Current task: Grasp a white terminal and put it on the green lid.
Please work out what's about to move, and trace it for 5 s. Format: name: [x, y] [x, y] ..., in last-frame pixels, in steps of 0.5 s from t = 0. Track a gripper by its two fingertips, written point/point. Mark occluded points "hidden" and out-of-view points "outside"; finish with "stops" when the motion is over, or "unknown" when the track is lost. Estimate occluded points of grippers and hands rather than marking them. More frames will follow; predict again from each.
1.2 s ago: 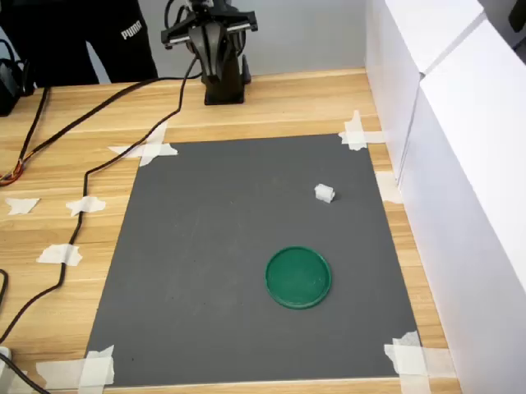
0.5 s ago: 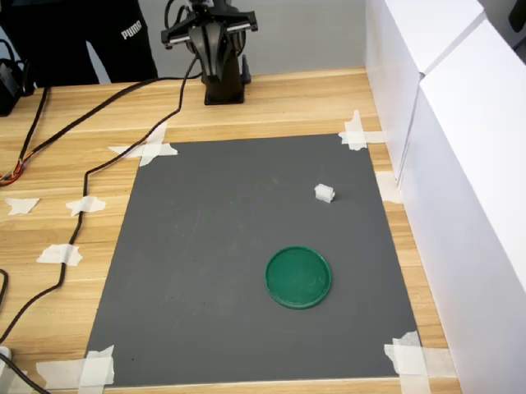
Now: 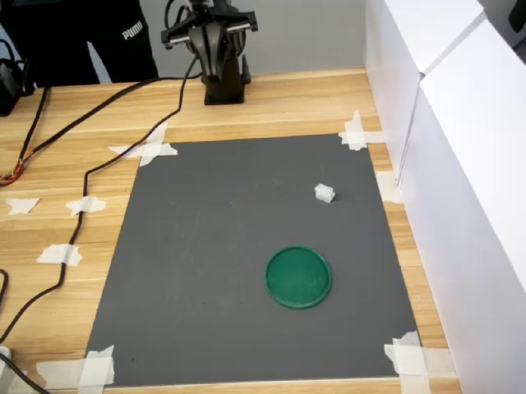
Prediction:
gripper: [216, 79]/[215, 79] [216, 82]/[216, 82] [212, 88]/[212, 88] [238, 100]/[238, 100] [286, 96]/[273, 113] [321, 93]/[300, 122] [327, 133]/[303, 165] [333, 147]/[315, 179] [332, 168]/[315, 199] [340, 168]/[322, 199] [335, 176]/[318, 207]

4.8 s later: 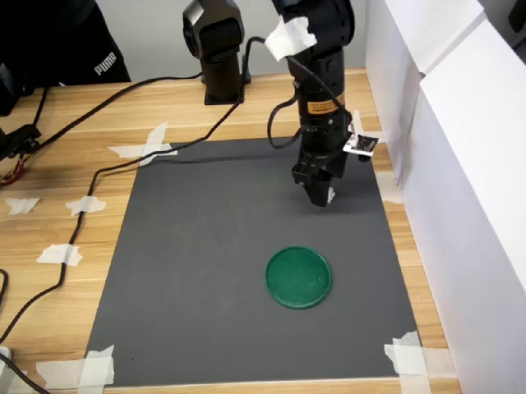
white terminal: [325, 193] [325, 193] [325, 193] [318, 196] [306, 216] [299, 250] [292, 268] stops
gripper: [337, 173]/[320, 204] [334, 178]/[317, 209] [327, 189]/[321, 199] [329, 179]/[326, 183] [297, 203]/[291, 208] [297, 246]/[292, 251] [297, 255]/[289, 263] [305, 247]/[280, 272] [281, 199]/[274, 203] [194, 123]/[194, 123] [200, 91]/[200, 91]

